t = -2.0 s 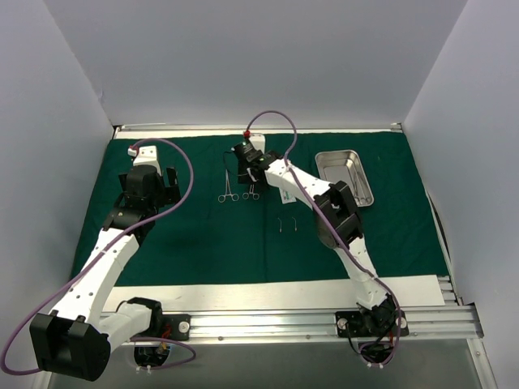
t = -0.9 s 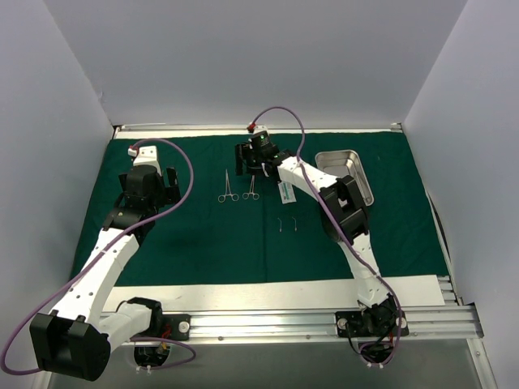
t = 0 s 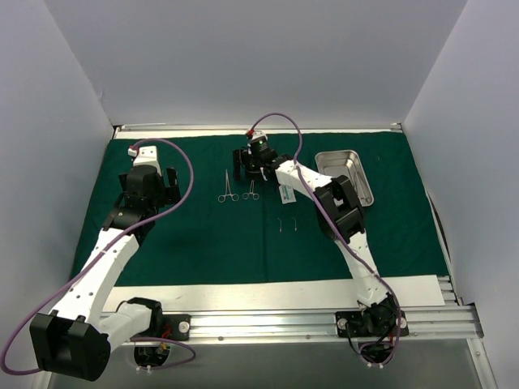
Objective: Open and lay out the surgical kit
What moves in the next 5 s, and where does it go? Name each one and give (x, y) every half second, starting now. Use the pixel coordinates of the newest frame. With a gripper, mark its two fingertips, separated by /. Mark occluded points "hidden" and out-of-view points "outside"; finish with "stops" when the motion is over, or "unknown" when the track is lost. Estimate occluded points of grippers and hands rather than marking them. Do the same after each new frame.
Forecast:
steel surgical scissors: (356, 184) (356, 184) (356, 184) (356, 184) (356, 184) (356, 184) (356, 184) (356, 184) (356, 184) (355, 186) (343, 185)
right gripper: (237, 180)/(268, 181) (236, 179)/(268, 180) (235, 179)/(267, 180) (233, 178)/(265, 180) (233, 178)/(265, 180) (237, 177)/(269, 178) (285, 178)/(311, 181) (338, 180)/(358, 186) (342, 183)/(360, 190) (349, 187)/(359, 192) (342, 188)/(350, 190)

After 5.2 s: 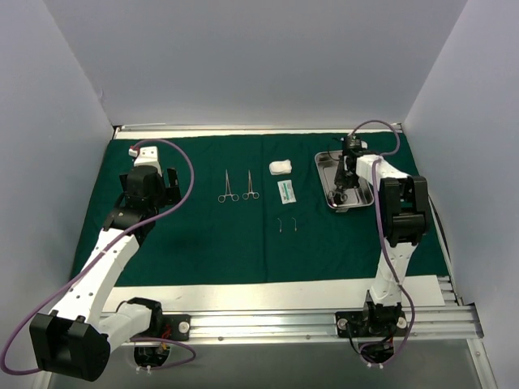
steel surgical scissors: (337, 185) (335, 184) (334, 182) (332, 182) (332, 182) (333, 179) (333, 172) (322, 166) (307, 161) (290, 163) (269, 170)
left gripper: (122, 175)/(171, 169) (123, 175)/(171, 169) (123, 175)/(172, 169) (123, 175)/(172, 169) (123, 175)/(172, 169) (123, 175)/(172, 169) (123, 175)/(172, 169) (139, 174)/(185, 169) (159, 172)/(201, 169) (190, 170)/(222, 175) (228, 169)/(248, 185)
right gripper: (338, 188)/(345, 189) (337, 185)/(344, 186) (335, 182)/(343, 184) (333, 182)/(340, 184) (331, 185)/(336, 186) (331, 182)/(335, 183) (333, 173)/(337, 174) (322, 167)/(326, 169) (309, 162)/(313, 165) (291, 164)/(294, 167) (270, 170)/(273, 174)

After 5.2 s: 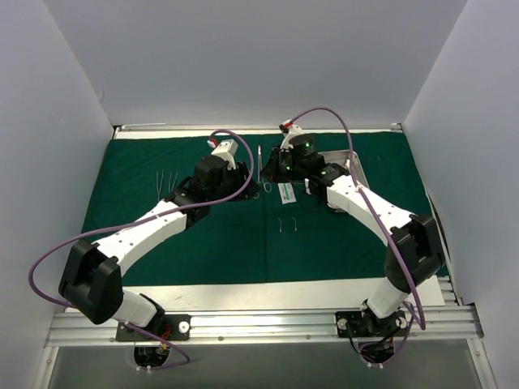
steel surgical scissors: (261, 173) (256, 172) (241, 173) (213, 181) (209, 184) (208, 189) stops
left gripper: (244, 169)/(259, 189) (247, 177)/(255, 186) (236, 183)/(241, 188) (210, 189)/(213, 193) (205, 190)/(208, 193) (204, 194)/(208, 197) (204, 193)/(207, 197) (204, 193)/(207, 197) (199, 189)/(204, 195) (186, 169)/(196, 183) (151, 161)/(165, 186)
right gripper: (261, 173)/(264, 177) (257, 172)/(264, 178) (253, 174)/(267, 183) (278, 171)/(289, 179) (293, 177)/(307, 182) (294, 181)/(311, 185) (294, 181)/(311, 185) (294, 182)/(311, 186) (293, 182)/(311, 186) (300, 182)/(321, 185) (336, 183)/(360, 188)

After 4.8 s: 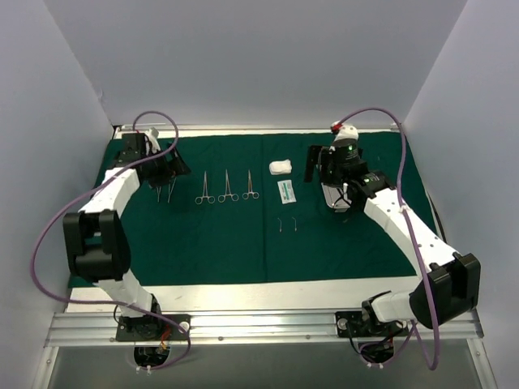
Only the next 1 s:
left gripper: (176, 152)/(190, 172) (120, 178)/(135, 209) (78, 200)/(94, 241)
right gripper: (307, 181)/(332, 183) (372, 188)/(394, 198) (422, 195)/(440, 211)

